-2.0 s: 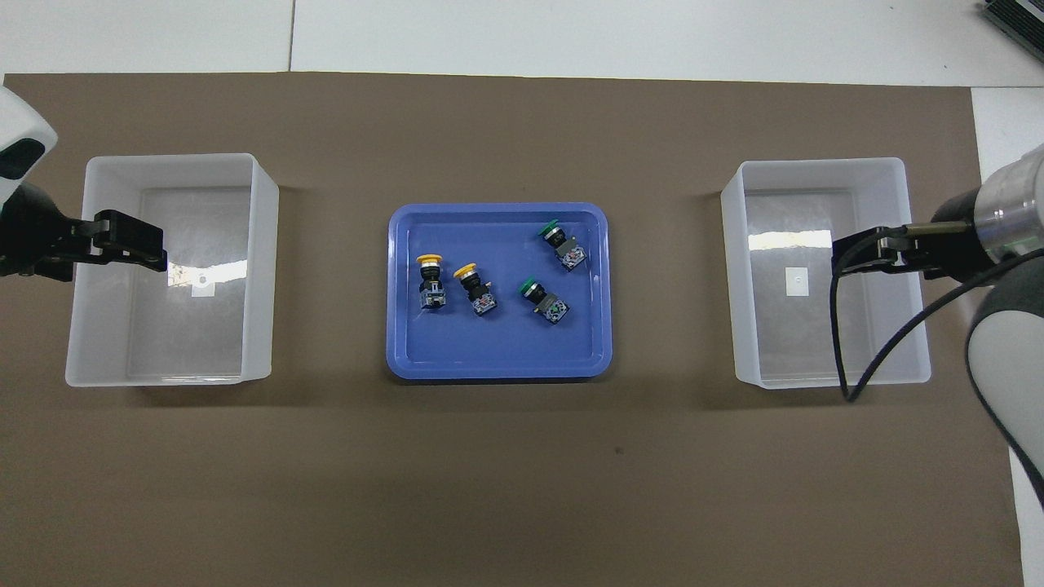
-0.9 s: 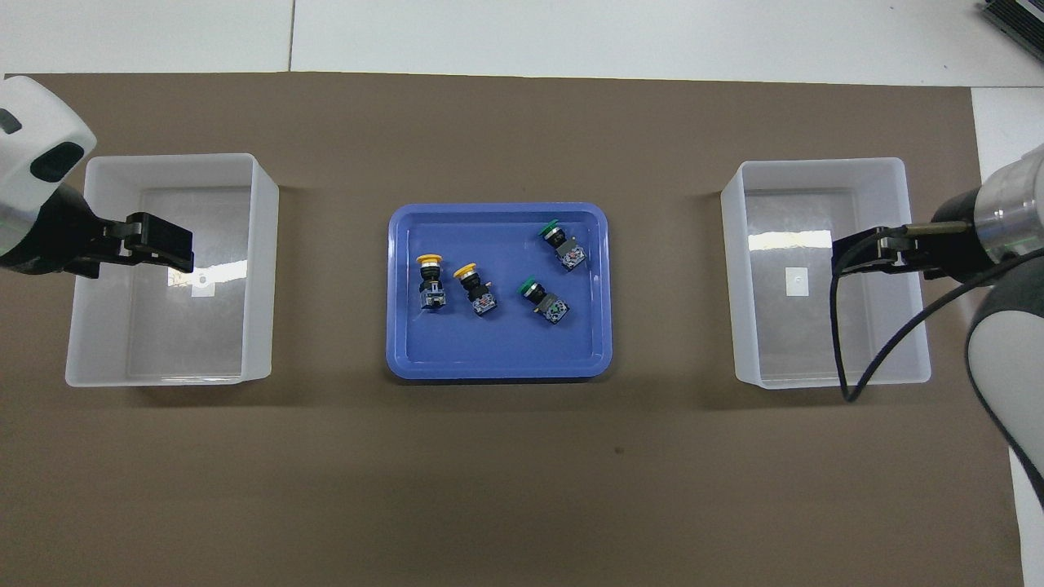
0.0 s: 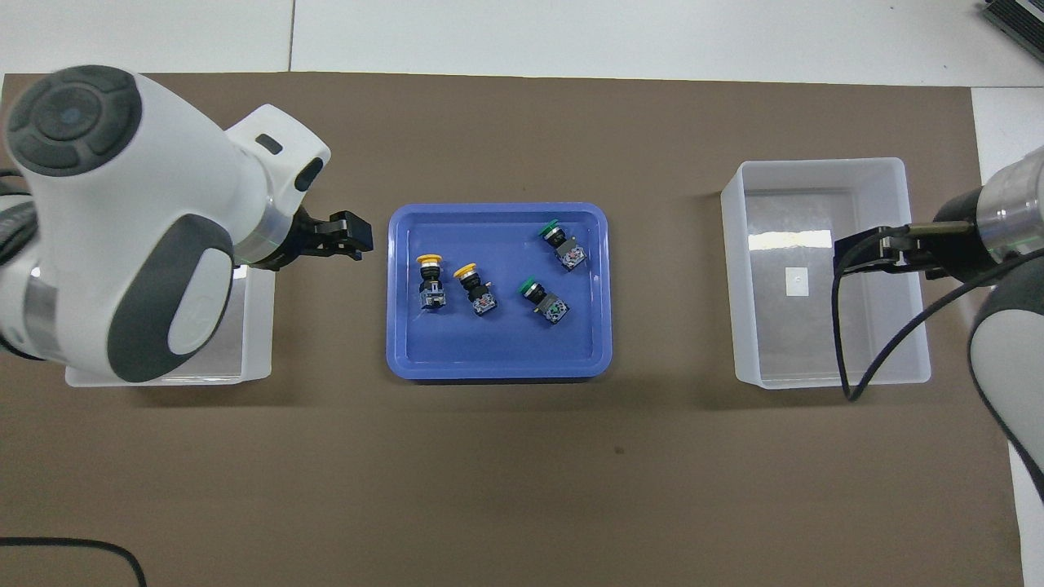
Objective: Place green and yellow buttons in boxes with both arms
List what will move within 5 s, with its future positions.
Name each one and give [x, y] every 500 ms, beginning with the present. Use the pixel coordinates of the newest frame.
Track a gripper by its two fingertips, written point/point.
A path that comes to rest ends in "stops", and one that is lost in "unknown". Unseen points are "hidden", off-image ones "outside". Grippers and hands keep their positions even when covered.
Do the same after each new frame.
yellow button: [431, 280] [431, 280] [431, 280] [431, 280] [431, 280] [431, 280] [435, 278] [373, 246] [242, 210] [173, 217] [205, 247]
robot's left gripper: [350, 248]/[275, 259] [396, 255]/[330, 266] [440, 264]/[380, 275] [446, 271]/[393, 282] [446, 285]/[407, 292] [443, 290]/[420, 295] [441, 287]/[422, 291] [400, 252]/[379, 258] [256, 216]/[232, 220] [187, 229]/[164, 230] [217, 257]/[196, 259]
robot's right gripper: [928, 268]/[841, 266] [931, 267]/[845, 264] [928, 267]/[841, 264] [929, 267]/[842, 264] [914, 262]/[828, 260] [834, 257]/[756, 267] [735, 244]/[669, 270] [670, 215]/[615, 246] [608, 233]/[560, 265] [576, 239]/[531, 270] [579, 235]/[542, 260]

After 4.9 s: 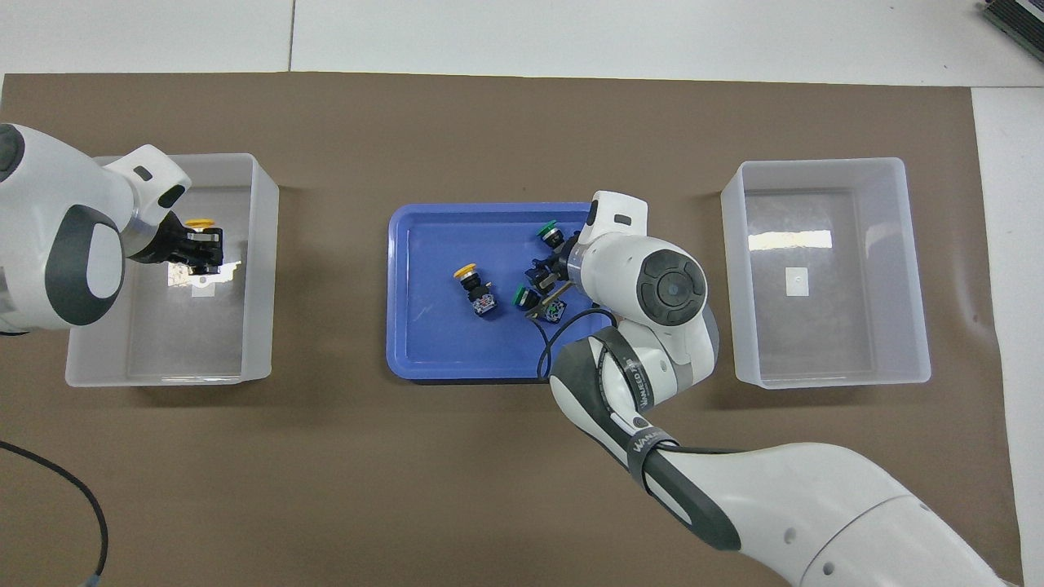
yellow button: [202, 246] [218, 252] [230, 254] [232, 253] hidden hidden [232, 253] [232, 253] [232, 253] [232, 253] hidden
yellow button: [475, 289] [475, 289] [475, 289] [475, 289] [475, 289] [475, 289] [475, 289] [475, 289] [475, 288] [476, 282] [424, 253]
green button: [563, 245] [562, 239] [600, 218] [722, 199] [811, 213] [825, 222] [808, 223] [793, 227] [793, 227] hidden [793, 227]
robot's left gripper: [214, 255]/[194, 256] [216, 255]/[192, 256] [210, 236]/[160, 238] [254, 213]/[201, 218] [388, 233]/[340, 251] [454, 267]/[417, 295] [488, 267]/[457, 297] [490, 258]/[461, 289] [488, 264]/[464, 289] [482, 270]/[468, 284] [444, 235]/[429, 249]
robot's right gripper: [577, 237]/[538, 263] [572, 245]/[546, 263] [607, 217]/[585, 229] [762, 195]/[734, 202] [831, 226]/[804, 228] [841, 228]/[816, 227] [830, 228]/[803, 227] [868, 217]/[810, 217] [881, 230]/[810, 236] [757, 243]/[693, 270] [669, 269]/[620, 311]

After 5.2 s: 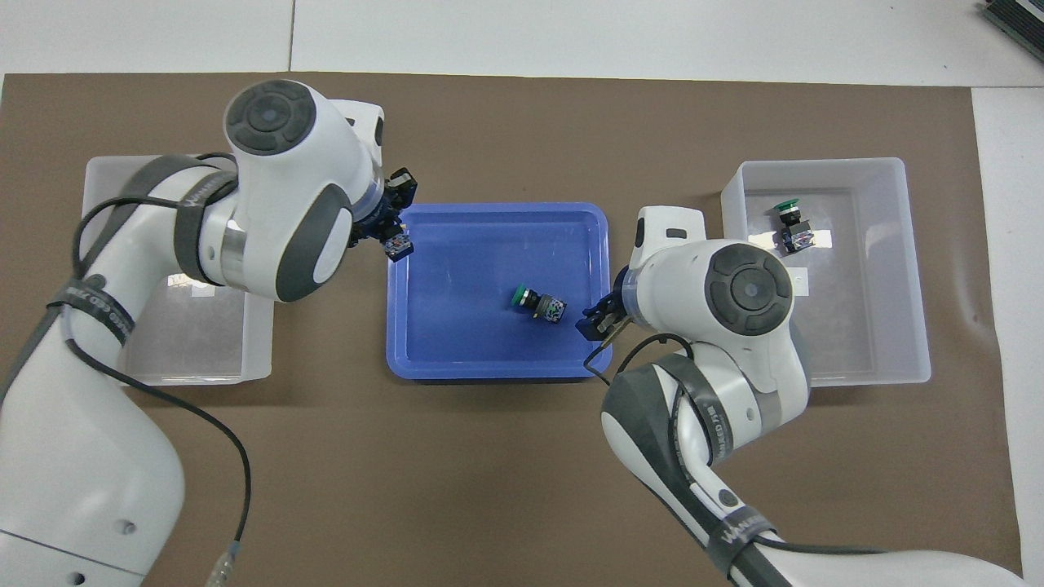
yellow button: [391, 235] [246, 217] [174, 218] [144, 234] [144, 246] [143, 248] [148, 250] [163, 253] stops
green button: [540, 303] [540, 303] [540, 303] [546, 294] [586, 267] [674, 245] [772, 229] [834, 225] [835, 236] stops
robot's left gripper: [399, 217]/[382, 230] [254, 200]/[232, 208] [189, 203]/[165, 206] [160, 219]/[137, 219] [157, 232]/[134, 232] [158, 232]/[135, 232] [156, 237]/[134, 237] [173, 240]/[124, 240] [162, 220]/[96, 218] [156, 227]/[83, 224] [159, 234]/[83, 231]
robot's right gripper: [639, 270]/[594, 312] [582, 277]/[541, 318] [564, 291]/[524, 330] [562, 289]/[545, 306] [600, 273]/[576, 284] [692, 253]/[664, 261] [782, 244]/[753, 246] [870, 243]/[841, 241] [854, 255]/[828, 253] [839, 254]/[815, 252] [839, 247]/[815, 246]

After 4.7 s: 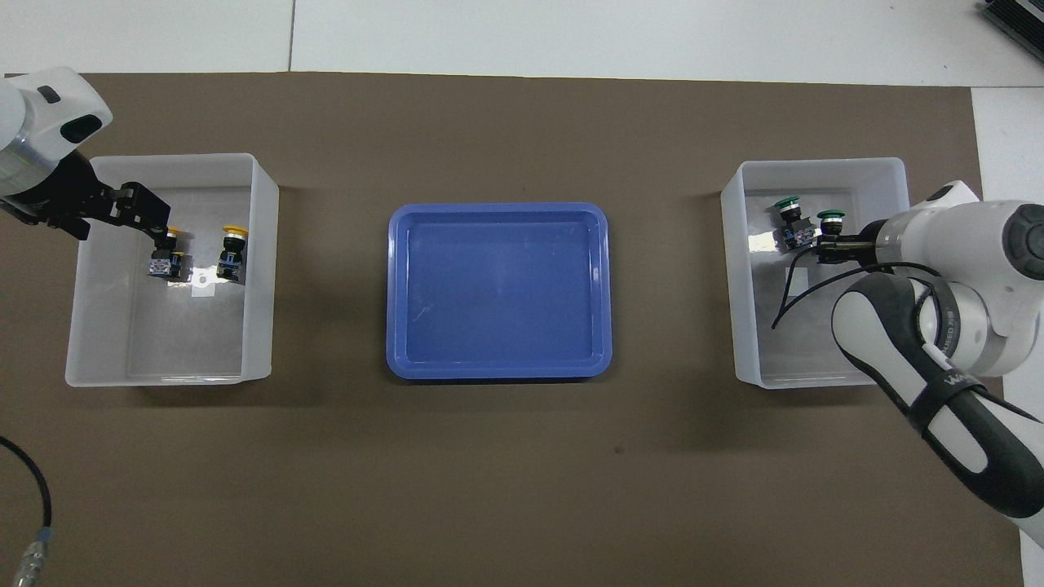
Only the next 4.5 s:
robot's left gripper: [157, 233]/[83, 231] [167, 231]/[90, 227] [155, 203]/[74, 199] [125, 186]/[38, 183] [114, 195]/[24, 192] [112, 233]/[21, 230] stops
robot's right gripper: [842, 249]/[818, 248] [840, 247]/[817, 247] [857, 236]/[811, 237] [883, 237]/[816, 231] [898, 249]/[820, 241] [898, 263]/[818, 255] stops

